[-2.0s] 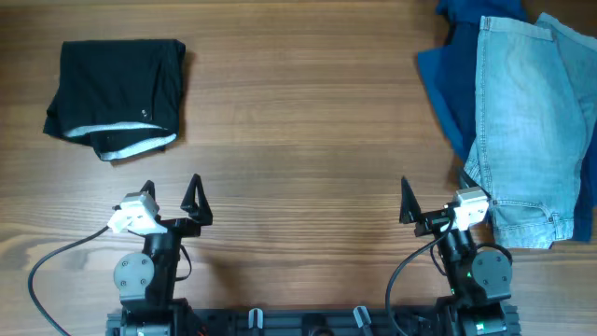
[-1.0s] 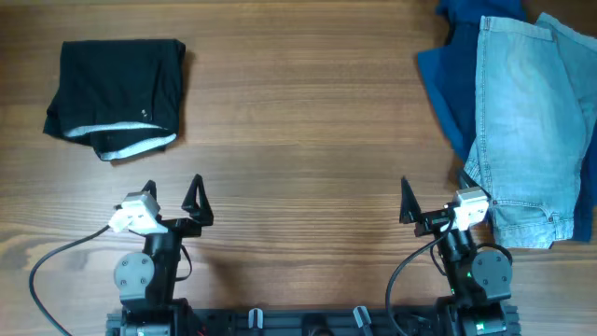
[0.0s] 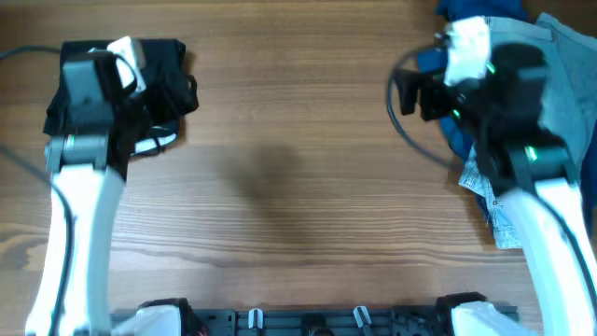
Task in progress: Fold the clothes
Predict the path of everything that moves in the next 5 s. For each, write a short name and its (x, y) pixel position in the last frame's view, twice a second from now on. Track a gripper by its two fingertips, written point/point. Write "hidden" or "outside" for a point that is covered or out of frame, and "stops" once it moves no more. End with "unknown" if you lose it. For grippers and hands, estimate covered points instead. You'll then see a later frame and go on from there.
light blue denim shorts: (532, 125) (532, 125) (493, 116) (397, 93) (348, 101) (338, 105) (321, 113) (305, 105) (305, 107) (306, 110) (305, 112)
robot's left gripper: (150, 97)/(195, 82) (208, 110)/(246, 101) (219, 109)/(258, 103) (220, 73)/(237, 73) (242, 103)/(260, 107) (289, 122)/(290, 122) (276, 91)/(277, 92) (247, 73)/(248, 73) (246, 76)/(248, 76) (217, 99)/(218, 99) (241, 99)/(242, 99)
robot's right gripper: (396, 72)/(449, 57) (456, 111)/(488, 126) (489, 129)/(492, 130) (418, 61)/(418, 61) (332, 68)/(332, 68) (327, 72)/(327, 72) (340, 123)/(366, 125) (245, 168)/(268, 165) (268, 137)/(269, 137) (373, 109)/(391, 114) (283, 179)/(302, 182)

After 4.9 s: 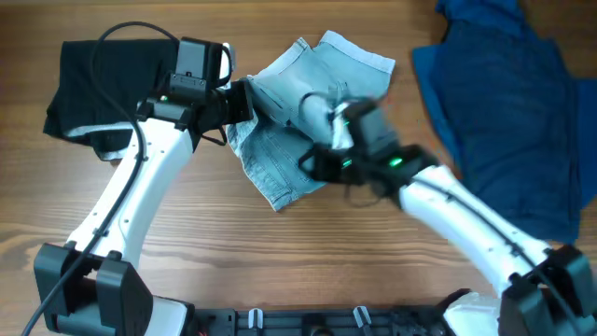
light blue denim shorts: (306, 112) (302, 112) (302, 113) (301, 111) (287, 94) (294, 136) (254, 141) (244, 103) (281, 108) (318, 113) (349, 132)
robot's left gripper: (244, 101)/(245, 101) (240, 96)/(241, 96) (239, 97)/(240, 96) (239, 96)/(240, 96) (188, 67)/(189, 67) (155, 119)/(157, 120) (176, 105)/(177, 105) (231, 5)/(232, 5) (241, 10)/(242, 10) (218, 29)/(219, 29) (213, 102)/(228, 100)
robot's right gripper: (300, 165)/(317, 167) (275, 191)/(290, 199) (274, 203)/(295, 212) (270, 204)/(271, 204) (392, 100)/(393, 100) (447, 119)/(449, 118) (450, 126)/(450, 126) (326, 119)/(346, 108) (279, 132)/(296, 128) (328, 116)/(329, 116) (394, 110)/(395, 110)

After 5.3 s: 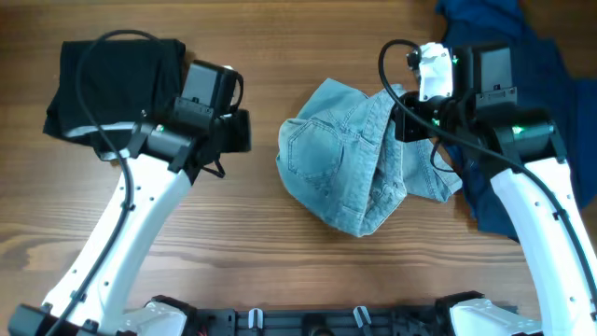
light blue denim shorts: (361, 157) (370, 131) (370, 114) (371, 106) (371, 105) (363, 104) (334, 140) (317, 133) (309, 110) (305, 106) (305, 106)
robot's left gripper: (224, 126)/(243, 126) (306, 156)/(318, 158) (340, 154)/(370, 136) (349, 164)/(386, 155) (353, 168)/(372, 164) (267, 98)/(267, 98) (199, 79)/(200, 79) (194, 63)/(194, 63) (193, 33)/(234, 16) (183, 50)/(233, 37) (249, 15)/(290, 30)
robot's right gripper: (390, 108)/(390, 108) (378, 48)/(379, 48) (383, 36)/(383, 36) (398, 33)/(398, 33) (397, 33)/(398, 33) (407, 64)/(407, 64) (452, 83)/(452, 83) (430, 47)/(431, 47) (361, 20)/(393, 18) (375, 42)/(414, 41) (364, 54)/(403, 52)

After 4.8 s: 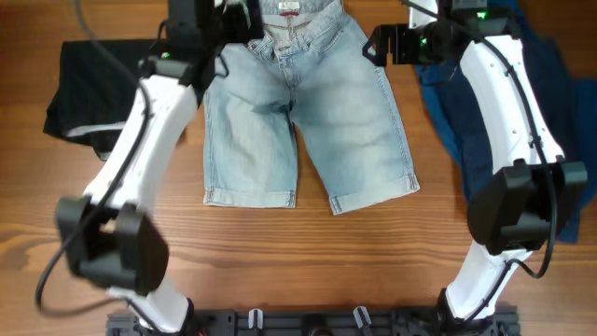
light blue denim shorts: (305, 106) (305, 106) (305, 106) (305, 106) (305, 106) (305, 107) (304, 107) (294, 124) stops
robot's left gripper: (211, 4)/(260, 4) (260, 4)/(298, 25) (263, 36)/(266, 38) (229, 60)/(264, 62) (206, 135)/(253, 122) (217, 200)/(245, 183) (231, 203)/(231, 203) (196, 226)/(227, 201) (197, 203)/(230, 176) (195, 199)/(228, 174) (186, 133)/(228, 109)
robot's right gripper: (365, 51)/(404, 50) (364, 58)/(403, 55) (364, 58)/(403, 56) (367, 74)/(403, 72) (404, 97)/(450, 102) (388, 145)/(427, 150) (388, 146)/(426, 151) (388, 147)/(425, 153) (402, 182)/(426, 193) (415, 190)/(416, 190) (406, 174)/(406, 174)

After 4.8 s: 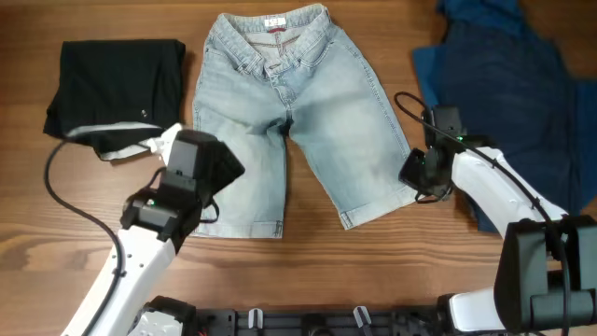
light blue denim shorts: (294, 124) (294, 123) (295, 121) (297, 119) (298, 119) (296, 115) (294, 111) (292, 110) (291, 110) (292, 109) (292, 97)
robot's left gripper: (197, 177)/(232, 153) (178, 101)/(227, 86) (193, 91)/(239, 79) (202, 29)/(247, 29) (255, 47)/(291, 63) (265, 61)/(272, 65) (260, 29)/(261, 29) (204, 16)/(248, 16) (193, 64)/(245, 59) (194, 65)/(245, 60) (196, 52)/(247, 47)
robot's right gripper: (414, 182)/(414, 182) (396, 179)/(397, 179) (401, 116)/(401, 116) (407, 82)/(437, 91) (402, 86)/(434, 93) (402, 86)/(434, 94) (402, 85)/(434, 92) (402, 87)/(434, 95) (391, 142)/(421, 154) (417, 149)/(418, 150) (441, 51)/(441, 51)

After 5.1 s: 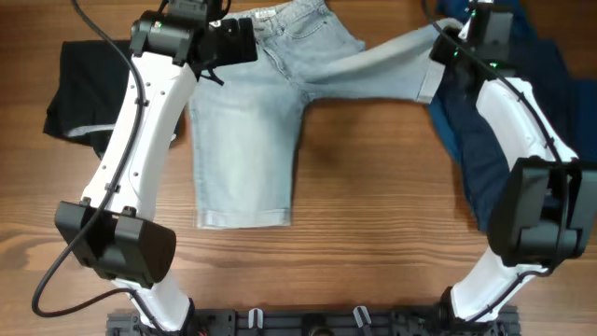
light blue denim shorts: (292, 94) (299, 97) (299, 97) (298, 99) (291, 106) (291, 107) (296, 109) (301, 110) (306, 110) stops
robot's left gripper: (197, 48)/(247, 42) (181, 29)/(226, 25) (197, 28)/(235, 34) (216, 39)/(217, 39) (201, 27)/(202, 27) (198, 29)/(199, 29) (176, 61)/(177, 61) (193, 130)/(194, 130) (202, 157)/(222, 151) (190, 131)/(210, 124) (177, 121)/(200, 113)
robot's right gripper: (448, 38)/(448, 38) (433, 45)/(470, 60) (386, 66)/(423, 72) (384, 67)/(422, 73) (334, 123)/(374, 123) (300, 190)/(326, 182) (343, 172)/(343, 172) (398, 95)/(398, 95) (406, 88)/(445, 99) (384, 179)/(420, 189) (388, 163)/(402, 168)

